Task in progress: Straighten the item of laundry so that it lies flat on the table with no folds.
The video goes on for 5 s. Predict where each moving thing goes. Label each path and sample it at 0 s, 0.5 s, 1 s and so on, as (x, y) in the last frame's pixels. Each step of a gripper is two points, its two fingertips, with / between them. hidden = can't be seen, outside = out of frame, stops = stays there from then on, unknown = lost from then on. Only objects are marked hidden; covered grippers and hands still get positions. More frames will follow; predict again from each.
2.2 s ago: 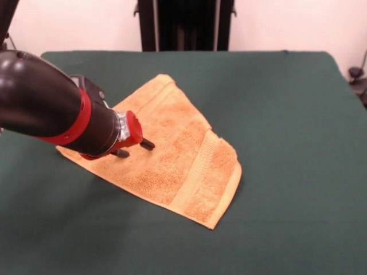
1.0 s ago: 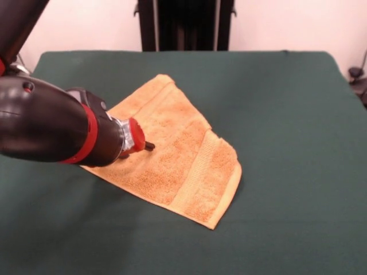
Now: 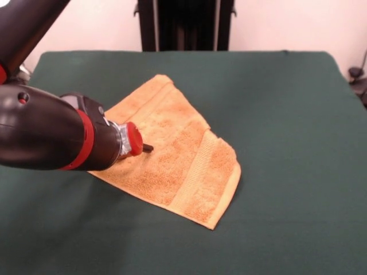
orange towel: (159, 153) (159, 153) (158, 154) (158, 154) (157, 155) (157, 155) (157, 154) (155, 154) (153, 155) (152, 157) (151, 158)
gripper: (147, 151)/(128, 156) (147, 151)/(127, 156) (146, 151)/(127, 157) (146, 151)/(127, 156) (148, 159)/(127, 166) (184, 168)/(160, 174) (193, 168)/(170, 173) (187, 171)/(165, 175) (182, 176)/(160, 180) (181, 181)/(158, 182) (177, 187)/(154, 186)

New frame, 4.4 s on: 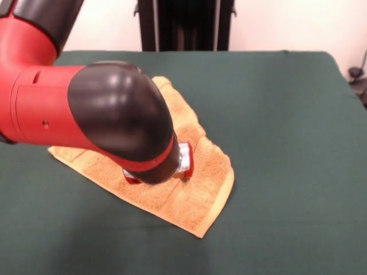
orange towel: (152, 156) (151, 157) (150, 158) (148, 160) (145, 161) (144, 166) (148, 177) (152, 190) (154, 194) stops
gripper: (181, 180)/(159, 182) (179, 184)/(156, 185) (177, 190)/(153, 187) (176, 192)/(153, 187) (171, 196)/(148, 191) (172, 205)/(149, 199) (180, 217)/(156, 211) (186, 235)/(162, 229) (180, 237)/(155, 236) (94, 110)/(73, 121) (88, 15)/(64, 26)

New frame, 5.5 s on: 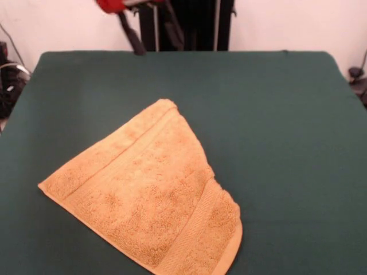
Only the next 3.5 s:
gripper: (173, 41)/(145, 48) (217, 87)/(191, 92) (229, 118)/(205, 121) (222, 142)/(197, 143) (211, 158)/(186, 156) (208, 183)/(184, 180) (225, 186)/(201, 183) (231, 167)/(206, 166)

